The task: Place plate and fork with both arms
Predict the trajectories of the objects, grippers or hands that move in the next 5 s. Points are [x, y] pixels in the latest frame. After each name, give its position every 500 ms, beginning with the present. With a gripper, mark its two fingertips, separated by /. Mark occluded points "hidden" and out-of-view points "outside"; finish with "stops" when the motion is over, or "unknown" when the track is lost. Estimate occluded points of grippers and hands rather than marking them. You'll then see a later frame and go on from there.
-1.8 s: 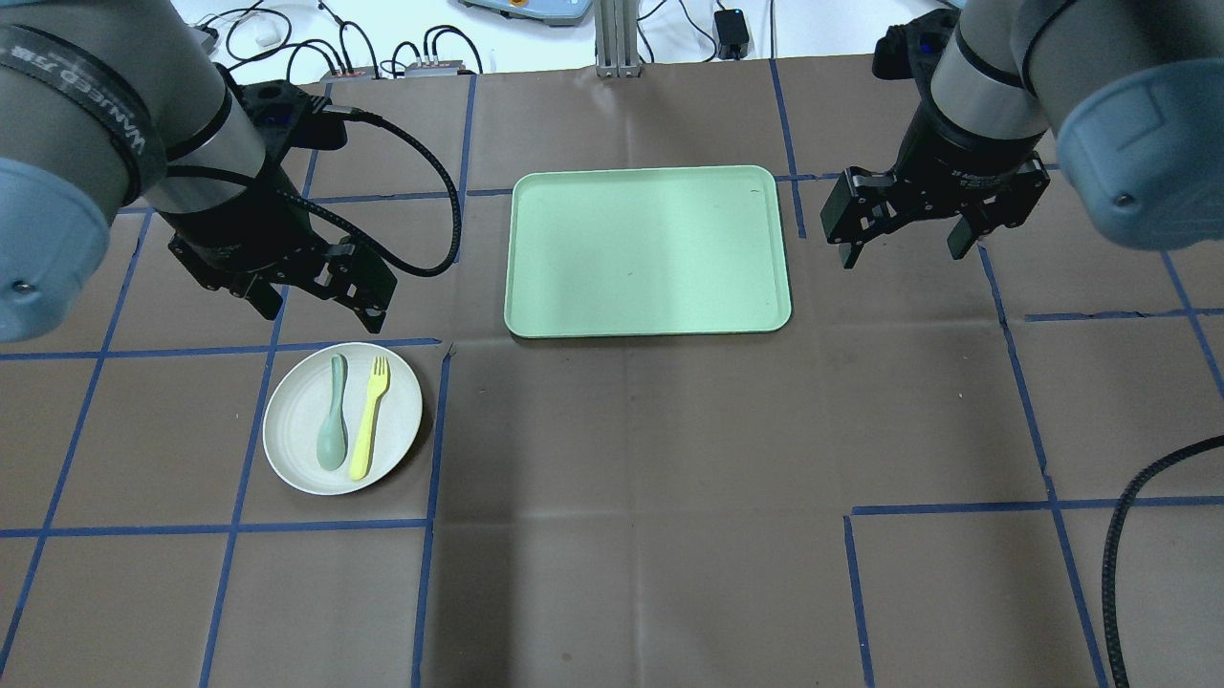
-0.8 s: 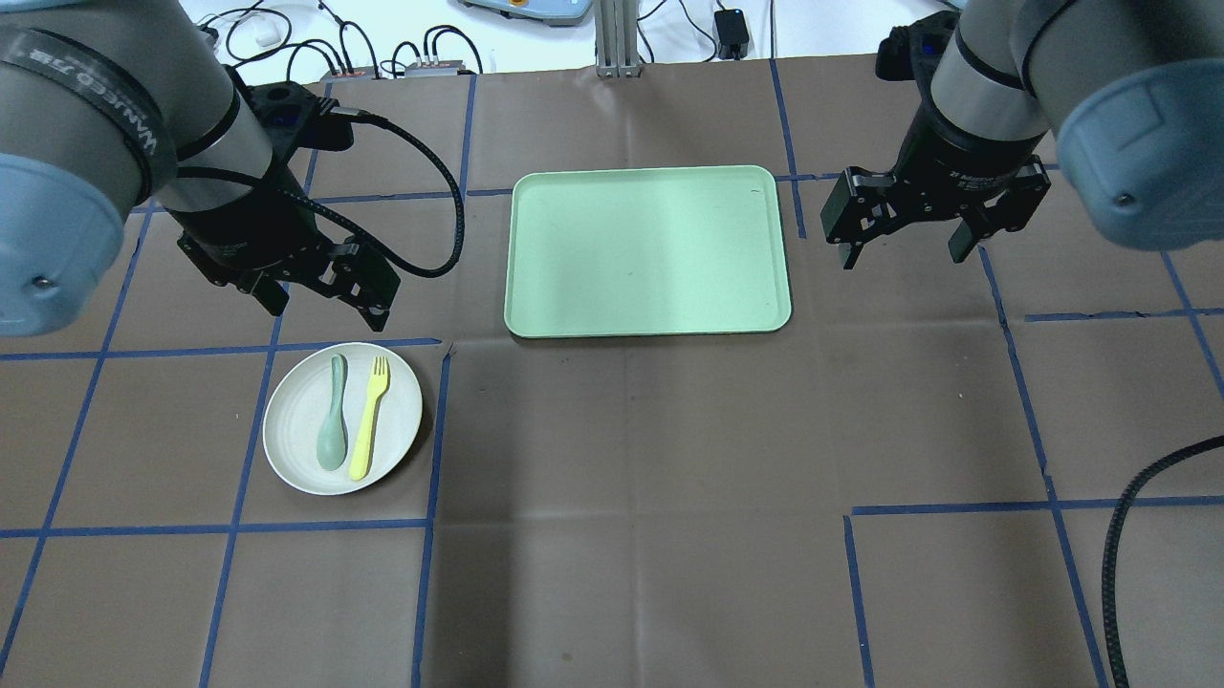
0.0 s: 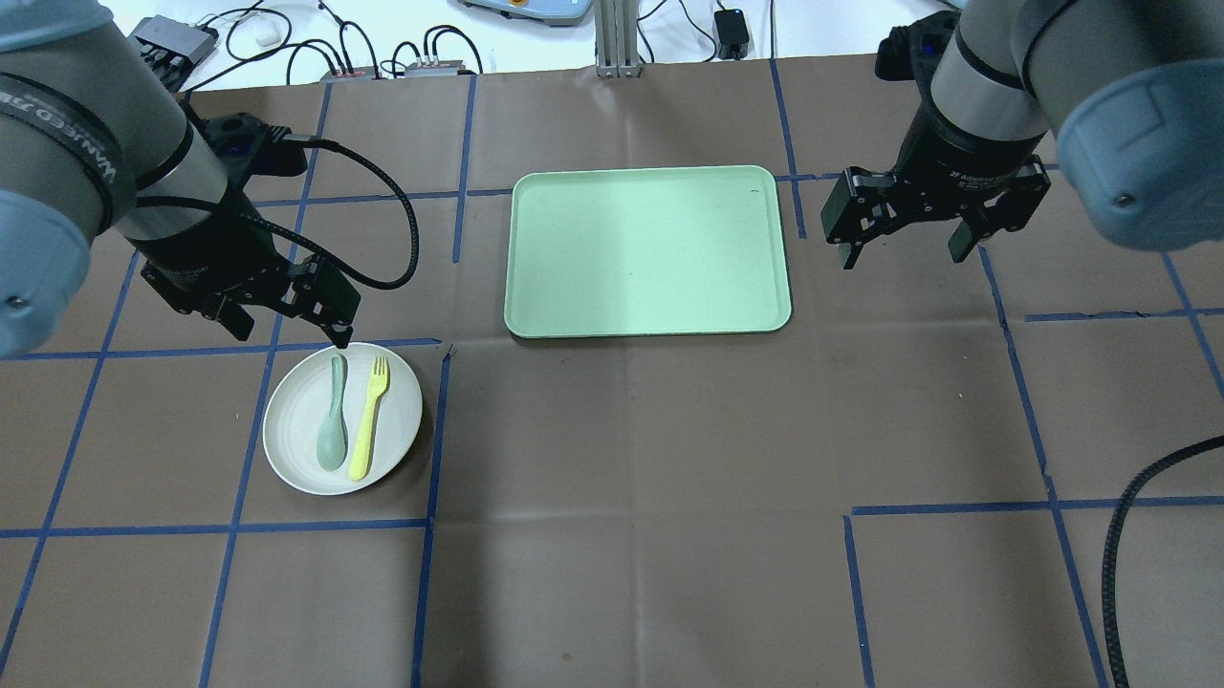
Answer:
robot's left gripper: [253, 332]/[343, 339] [248, 348]/[328, 346] [237, 369]/[303, 374] [233, 378]/[287, 381] [241, 394]/[288, 390] [250, 402]/[289, 398] [259, 406]/[291, 403] [269, 408]/[293, 406] [274, 413]/[294, 410] stops

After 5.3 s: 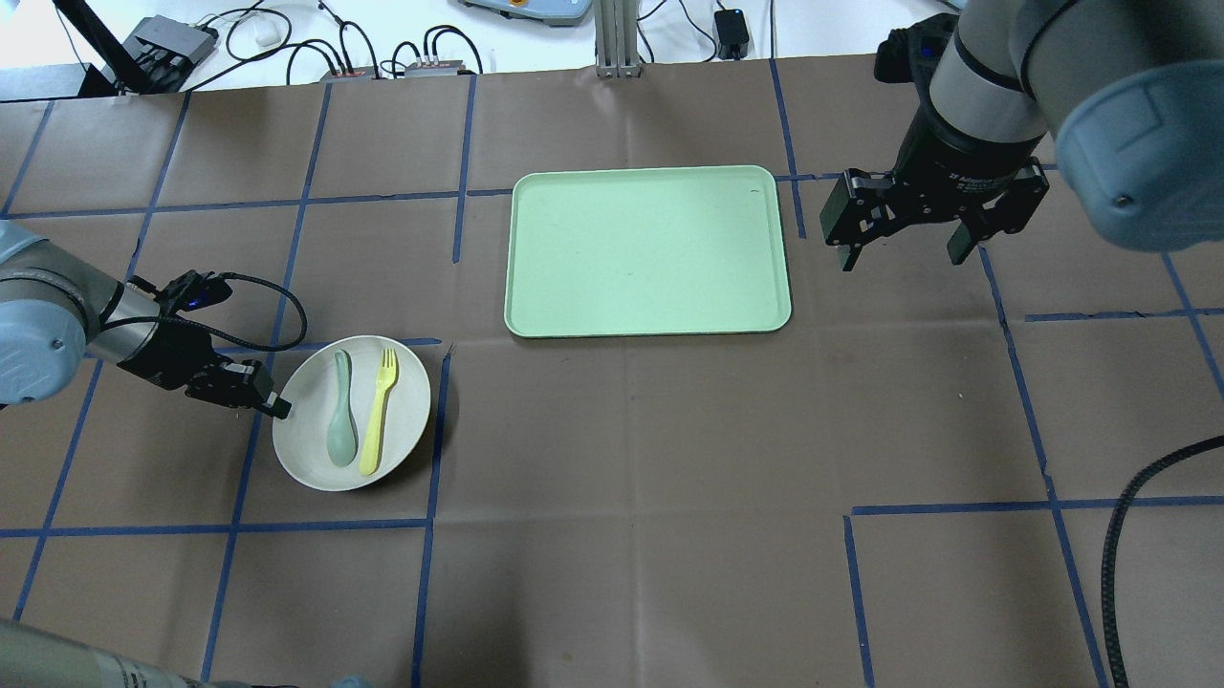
white round plate: [352, 413] [382, 374] [462, 309] [520, 273] [571, 242] [617, 217] [624, 228] stops
yellow fork: [379, 411] [410, 372] [488, 307] [543, 272] [592, 243] [636, 220] [641, 231] stops
pale green spoon: [342, 411] [372, 372] [450, 309] [505, 273] [556, 244] [601, 219] [608, 230] stops
robot's left gripper: [284, 411]/[286, 411] [306, 378]/[308, 377] [382, 311]/[384, 311] [460, 249]/[463, 249] [519, 207]/[521, 207] [547, 216]/[549, 216] [553, 228]/[555, 227] [554, 229]/[556, 229] [546, 224]/[563, 222] [489, 202]/[551, 196] [379, 272]/[462, 278]

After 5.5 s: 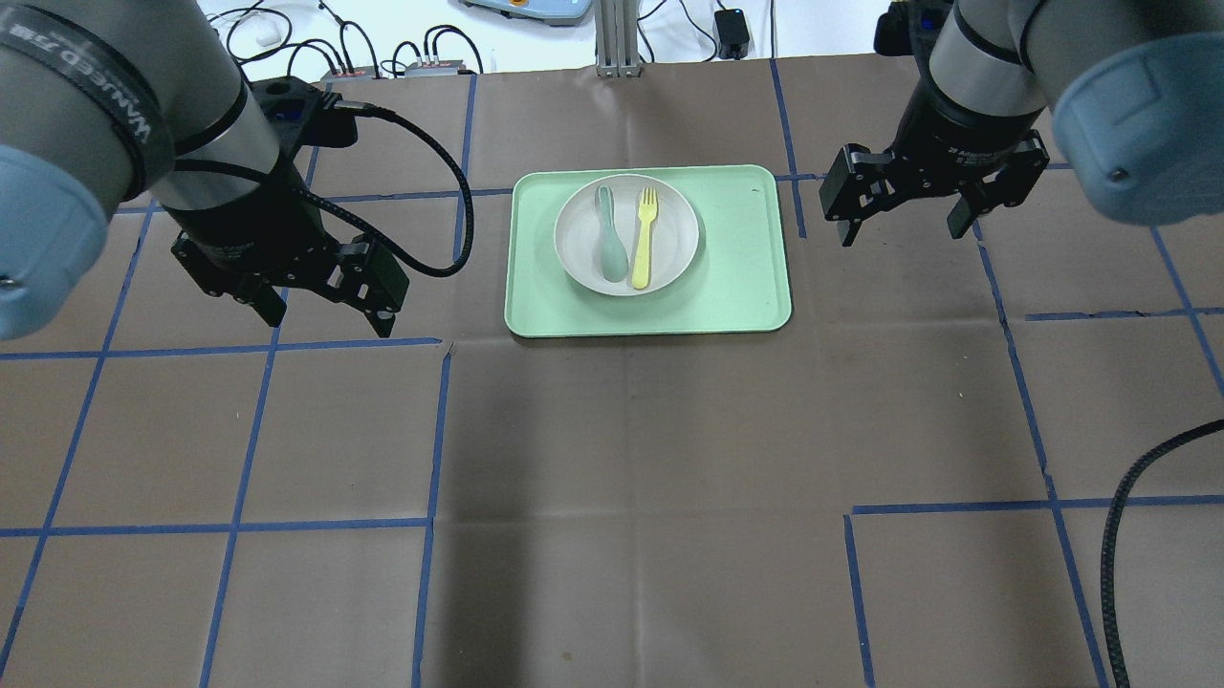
robot's left gripper: [272, 326]/[375, 333] [246, 344]/[350, 341] [254, 341]/[354, 339] [258, 324]/[358, 317] [288, 305]/[384, 293] [301, 297]/[394, 283] [299, 298]/[392, 285] [276, 299]/[371, 289] stops
robot's right gripper: [845, 229]/[945, 222] [760, 191]/[853, 184] [641, 167]/[722, 162] [622, 194]/[693, 190] [626, 221]/[685, 219] [639, 233]/[669, 233] [640, 237]/[667, 236] [640, 244]/[667, 244] [641, 246]/[664, 246] [647, 245]/[659, 245] [646, 226]/[659, 226]

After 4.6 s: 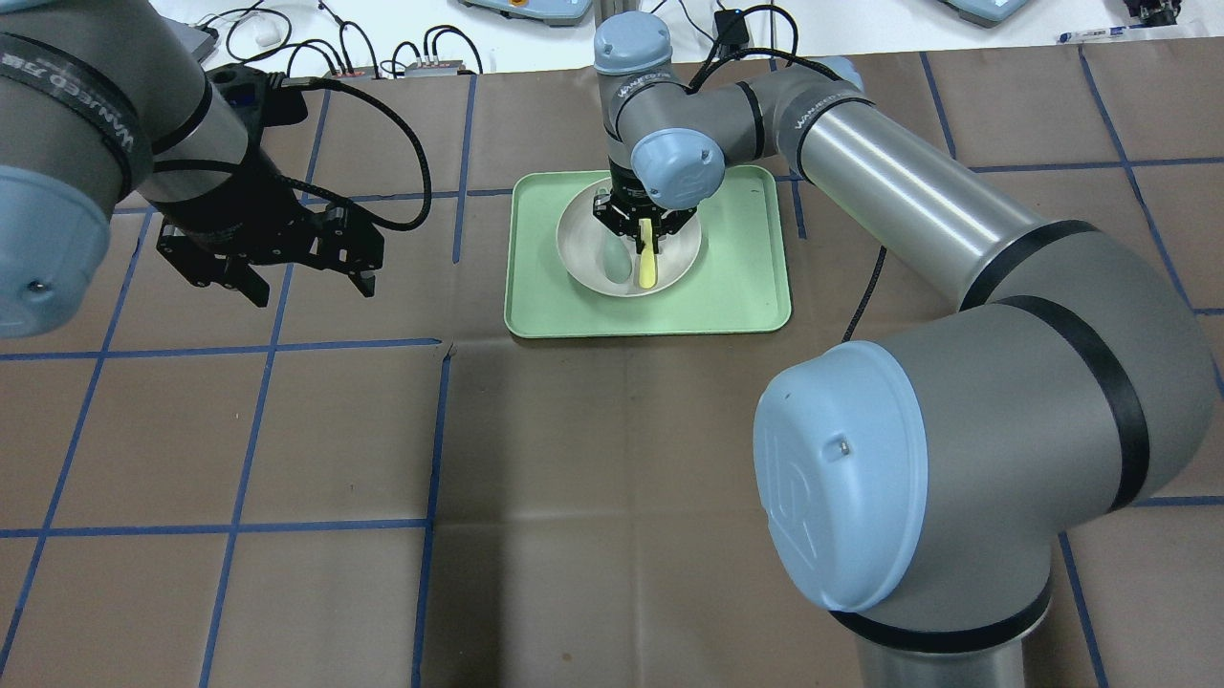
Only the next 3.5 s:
yellow fork: [646, 237] [650, 216] [680, 209] [727, 217] [746, 234] [744, 245] stops
robot's right gripper: [647, 244]/[659, 244] [646, 221]/[659, 221] [683, 217]/[696, 216] [738, 227]/[752, 227] [743, 249]/[756, 249] [737, 238]/[773, 238] [763, 215]/[835, 210] [847, 247]/[938, 241]

